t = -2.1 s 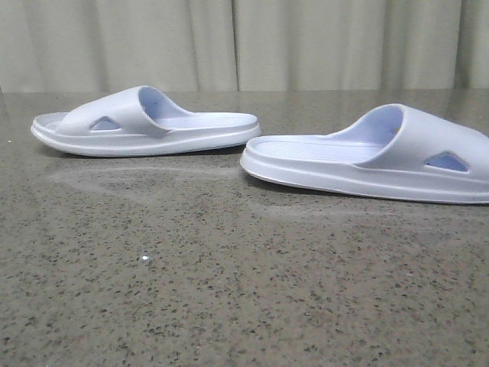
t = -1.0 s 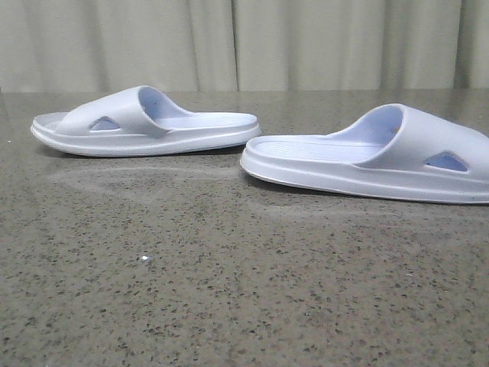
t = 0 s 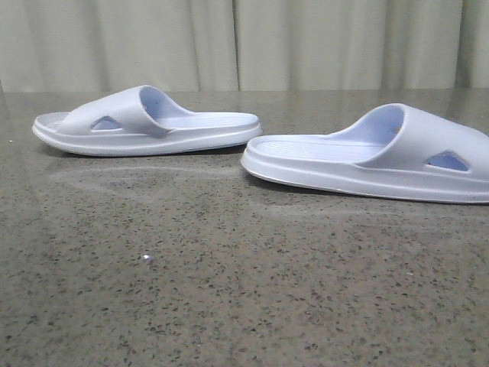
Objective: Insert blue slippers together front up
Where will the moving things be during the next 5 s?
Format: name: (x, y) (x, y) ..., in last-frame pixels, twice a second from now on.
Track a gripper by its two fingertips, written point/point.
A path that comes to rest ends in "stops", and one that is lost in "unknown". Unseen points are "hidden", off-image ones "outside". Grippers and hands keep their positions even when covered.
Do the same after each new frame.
light blue slipper: (145, 127) (145, 127) (145, 127) (145, 127) (145, 127) (145, 127) (145, 127) (145, 123) (102, 73) (111, 31) (148, 11)
light blue slipper: (380, 159) (380, 159) (380, 159) (379, 159) (378, 159) (377, 159) (377, 159) (377, 159) (361, 113) (347, 22) (311, 1)
left gripper: outside outside outside outside outside (38, 82)/(10, 116) (66, 103)/(35, 135) (66, 109)/(44, 122) (9, 26)/(0, 44) outside outside
right gripper: outside outside outside outside outside outside outside outside (465, 80)/(487, 103) outside (418, 6)/(439, 24)

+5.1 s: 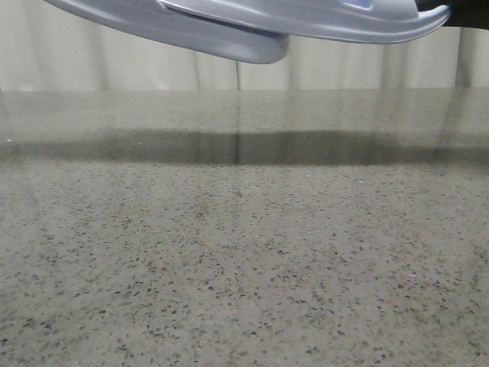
light blue slipper: (157, 8) (174, 19) (174, 57) (174, 94) (174, 125) (175, 128) stops
light blue slipper: (303, 0) (267, 8) (261, 41) (254, 74) (249, 100) stops
right gripper: (418, 6)/(439, 24) (352, 21)/(374, 40) (371, 15)/(390, 41) (390, 9)/(405, 41) (407, 4)/(419, 39) (412, 1)/(424, 22) outside outside outside outside outside

